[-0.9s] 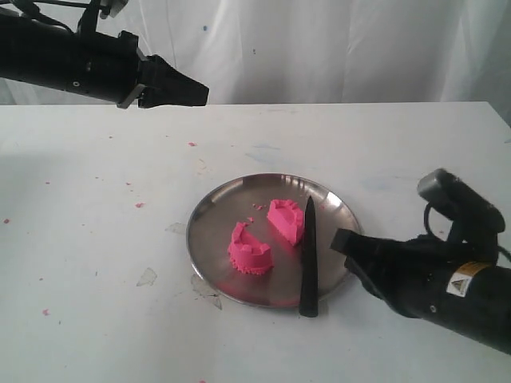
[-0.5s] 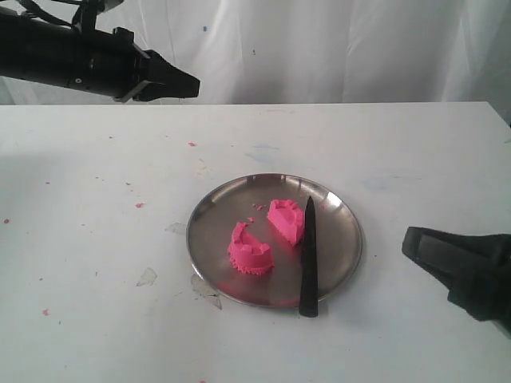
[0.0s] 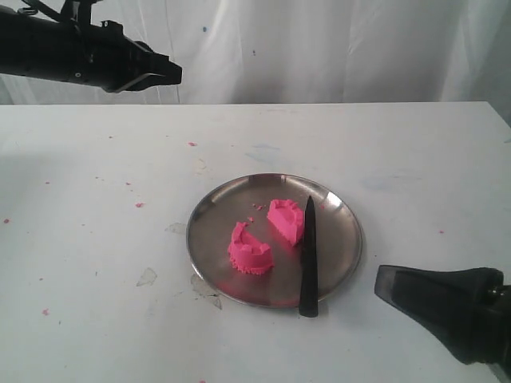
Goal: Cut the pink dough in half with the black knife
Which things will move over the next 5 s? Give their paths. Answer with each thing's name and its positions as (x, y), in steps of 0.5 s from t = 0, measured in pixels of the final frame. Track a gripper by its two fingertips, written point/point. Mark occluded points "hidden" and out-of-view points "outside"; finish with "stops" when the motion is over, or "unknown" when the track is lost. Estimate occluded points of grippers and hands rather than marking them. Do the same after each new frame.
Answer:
robot's left gripper: (178, 78)/(180, 77) (169, 72)/(171, 71) (169, 72)/(171, 71) (169, 72)/(171, 71) (169, 72)/(171, 71) (169, 72)/(171, 71) (168, 71)/(171, 71) (168, 71)/(171, 71) (170, 89)/(172, 89) (154, 58)/(157, 58) (98, 136)/(101, 136)
robot's right gripper: (375, 284)/(375, 284) (371, 288)/(371, 288) (401, 225)/(401, 225) (502, 268)/(502, 268) outside outside stops

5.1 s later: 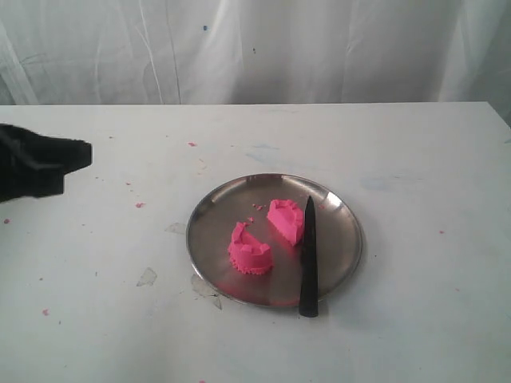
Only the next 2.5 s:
robot's left gripper: (85, 153)/(88, 153) outside/(0, 199) outside outside stops

